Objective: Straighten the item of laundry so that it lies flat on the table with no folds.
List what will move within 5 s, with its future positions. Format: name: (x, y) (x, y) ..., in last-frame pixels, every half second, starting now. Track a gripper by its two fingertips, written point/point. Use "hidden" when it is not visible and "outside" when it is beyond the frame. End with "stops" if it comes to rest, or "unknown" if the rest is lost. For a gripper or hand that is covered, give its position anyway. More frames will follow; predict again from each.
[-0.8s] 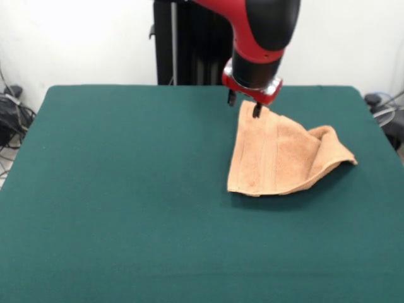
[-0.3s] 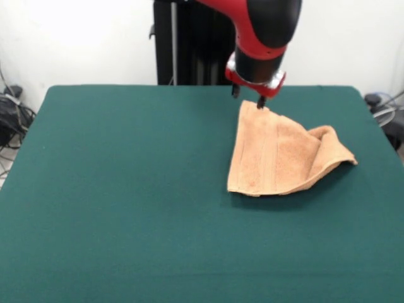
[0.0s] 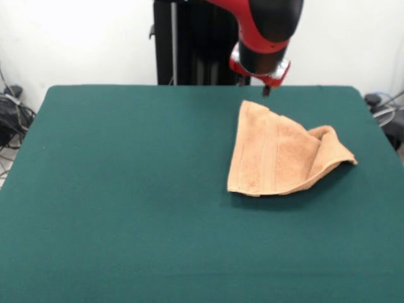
gripper: (263, 94)/(244, 87) (263, 70)/(244, 63) (234, 103)/(215, 95) (223, 113)/(203, 105) (222, 113)/(202, 106) (212, 123)/(191, 115) (212, 124)/(190, 116) (223, 125)/(202, 119) (240, 128)/(219, 123) (248, 126)/(227, 122) (252, 126)/(230, 122)

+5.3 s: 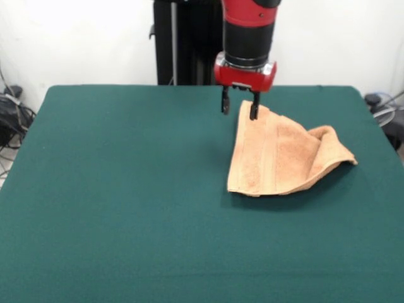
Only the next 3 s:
gripper: (252, 119)/(231, 115) (250, 111)/(230, 107) (250, 112)/(230, 108) (242, 124)/(222, 119) (241, 127)/(221, 123) (236, 126)/(216, 122) (230, 131)/(211, 128)

